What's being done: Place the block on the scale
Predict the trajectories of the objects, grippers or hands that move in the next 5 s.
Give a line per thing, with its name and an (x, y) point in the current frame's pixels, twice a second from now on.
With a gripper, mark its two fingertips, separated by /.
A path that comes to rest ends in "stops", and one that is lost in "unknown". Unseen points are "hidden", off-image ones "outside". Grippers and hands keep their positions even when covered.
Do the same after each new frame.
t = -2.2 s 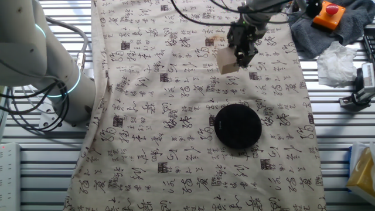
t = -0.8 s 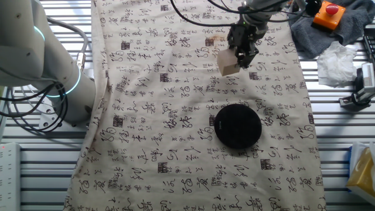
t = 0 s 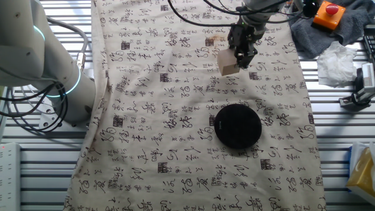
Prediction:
wooden block: (229, 62) (229, 62) (233, 71) (239, 82) (244, 91) (242, 104) (240, 115) (239, 119) stops
gripper: (231, 54)/(237, 68) (230, 54)/(237, 68) (231, 55)/(236, 69) (238, 71)/(244, 86) (247, 86)/(255, 102) (243, 98)/(252, 114) (241, 105)/(250, 120) (239, 110)/(249, 125) (240, 111)/(250, 126) (241, 111)/(251, 126) (240, 107)/(254, 128)

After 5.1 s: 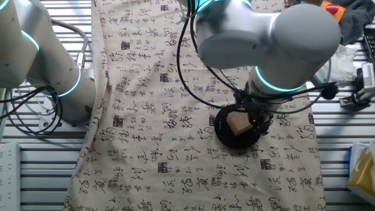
gripper: (239, 103)/(256, 128) (247, 97)/(266, 123) (262, 91)/(274, 111) (269, 82)/(272, 88) (273, 74)/(273, 74) stops

